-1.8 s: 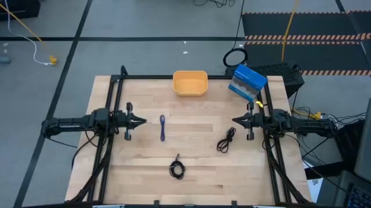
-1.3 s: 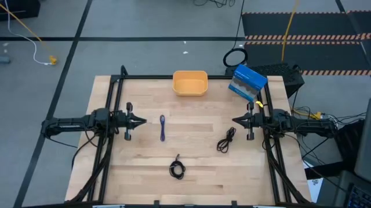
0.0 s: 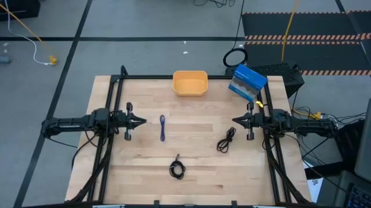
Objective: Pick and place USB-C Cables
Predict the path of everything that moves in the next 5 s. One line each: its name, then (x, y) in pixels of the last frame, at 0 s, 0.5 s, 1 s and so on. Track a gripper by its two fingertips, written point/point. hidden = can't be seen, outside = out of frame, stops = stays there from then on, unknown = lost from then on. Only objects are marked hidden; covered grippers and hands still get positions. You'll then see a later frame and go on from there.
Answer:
robot's left gripper: (147, 121)/(147, 122) (147, 121)/(147, 122) (147, 121)/(147, 122) (145, 121)/(145, 122) (135, 116)/(135, 116) (127, 106)/(127, 106) (119, 98)/(119, 98) (119, 96)/(119, 96) (123, 96)/(123, 96) (126, 97)/(126, 97) (134, 100)/(133, 100)
robot's right gripper: (232, 121)/(232, 121) (232, 121)/(232, 121) (232, 121)/(232, 121) (232, 121)/(232, 121) (232, 120)/(232, 120) (232, 119)/(232, 119) (232, 119)/(232, 119) (236, 114)/(236, 114) (235, 107)/(235, 107) (236, 97)/(236, 97) (234, 96)/(234, 96)

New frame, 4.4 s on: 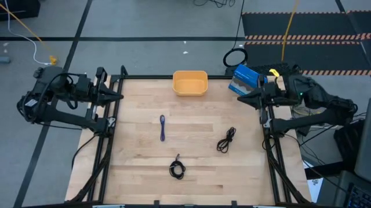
robot's left gripper: (125, 97)/(125, 97) (129, 97)/(129, 97) (155, 128)/(154, 130) (169, 153)/(168, 155) (175, 167)/(172, 173) (176, 173)/(173, 180) (179, 172)/(175, 178) (177, 172)/(174, 179) (177, 172)/(174, 178) (177, 172)/(176, 174) (178, 171)/(177, 172)
robot's right gripper: (237, 98)/(237, 98) (235, 94)/(235, 94) (227, 102)/(227, 102) (217, 119)/(217, 119) (218, 126)/(218, 126) stops

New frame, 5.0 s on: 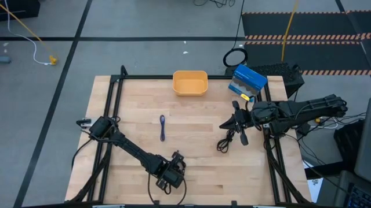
coiled black cable with white tie: (179, 166) (183, 155) (184, 143) (181, 131) (176, 119) (169, 113) (161, 114) (156, 112) (156, 111) (160, 108) (168, 89)
robot's left gripper: (178, 171)/(177, 172) (183, 162)/(182, 163) (184, 149)/(184, 151) (183, 137)/(182, 139) (179, 125)/(179, 128) (174, 121)/(174, 124) (164, 121)/(164, 123) (158, 116)/(158, 118) (159, 117)/(159, 119) (163, 113)/(164, 115) (173, 88)/(174, 89)
robot's right gripper: (220, 127)/(220, 127) (220, 127)/(220, 127) (220, 129)/(220, 129) (219, 130)/(219, 130) (219, 129)/(219, 129) (217, 126)/(217, 126) (218, 131)/(218, 131) (218, 131)/(218, 131) (223, 121)/(223, 121) (228, 114)/(228, 114) (228, 106)/(228, 106)

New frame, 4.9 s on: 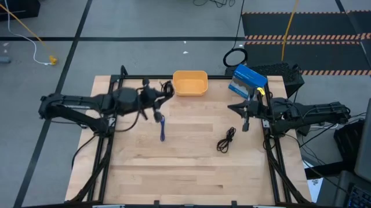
coiled black cable with white tie: (167, 90) (173, 85) (179, 81) (185, 79) (185, 83) (185, 86) stops
robot's left gripper: (172, 93)/(172, 95) (177, 72)/(178, 74) (180, 73)/(181, 75) (182, 80)/(182, 81) (186, 85)/(186, 86) (187, 86)/(187, 88) (186, 87)/(187, 88) (187, 85)/(188, 89) (186, 80)/(187, 84) (177, 106)/(177, 108) (169, 123)/(169, 124)
robot's right gripper: (228, 106)/(228, 106) (228, 106)/(228, 106) (228, 108)/(228, 108) (228, 109)/(228, 109) (228, 109)/(228, 109) (228, 109)/(228, 109) (228, 109)/(228, 109) (228, 109)/(228, 109) (228, 109)/(228, 109) (225, 123)/(225, 123) (225, 139)/(225, 137)

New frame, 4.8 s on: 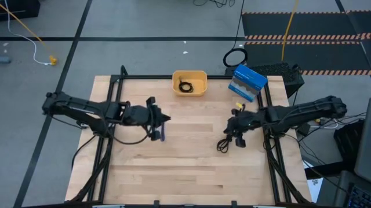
bundled black cable: (226, 140) (226, 140) (226, 140) (226, 140) (226, 141) (224, 142) (216, 137) (207, 129) (197, 101) (190, 79) (189, 74)
robot's left gripper: (171, 118)/(171, 119) (167, 129)/(167, 130) stops
robot's right gripper: (224, 132)/(224, 132) (227, 147)/(226, 143) (224, 149)/(222, 141) (225, 149)/(223, 142) (224, 147)/(223, 144) (222, 146)/(222, 146) (217, 145)/(217, 144) (207, 133)/(207, 132) (198, 100)/(198, 100) (189, 80)/(189, 80) (189, 72)/(189, 71)

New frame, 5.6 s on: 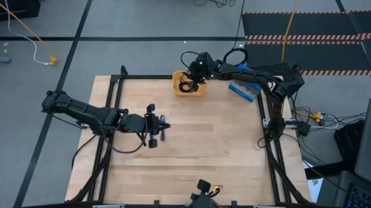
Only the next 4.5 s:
robot's left gripper: (170, 125)/(171, 126) (170, 124)/(171, 126) (170, 125)/(171, 126) (171, 124)/(171, 126) (170, 125)/(171, 126) (168, 126)/(169, 127) (159, 128)/(159, 129) (159, 131)/(161, 132) (160, 130)/(165, 132) (161, 130)/(165, 132)
robot's right gripper: (188, 77)/(188, 77) (187, 78)/(187, 77) (188, 77)/(189, 77) (189, 79)/(190, 78) (188, 83)/(189, 80) (199, 98)/(200, 95) (215, 102)/(216, 99) (222, 94)/(224, 91) stops

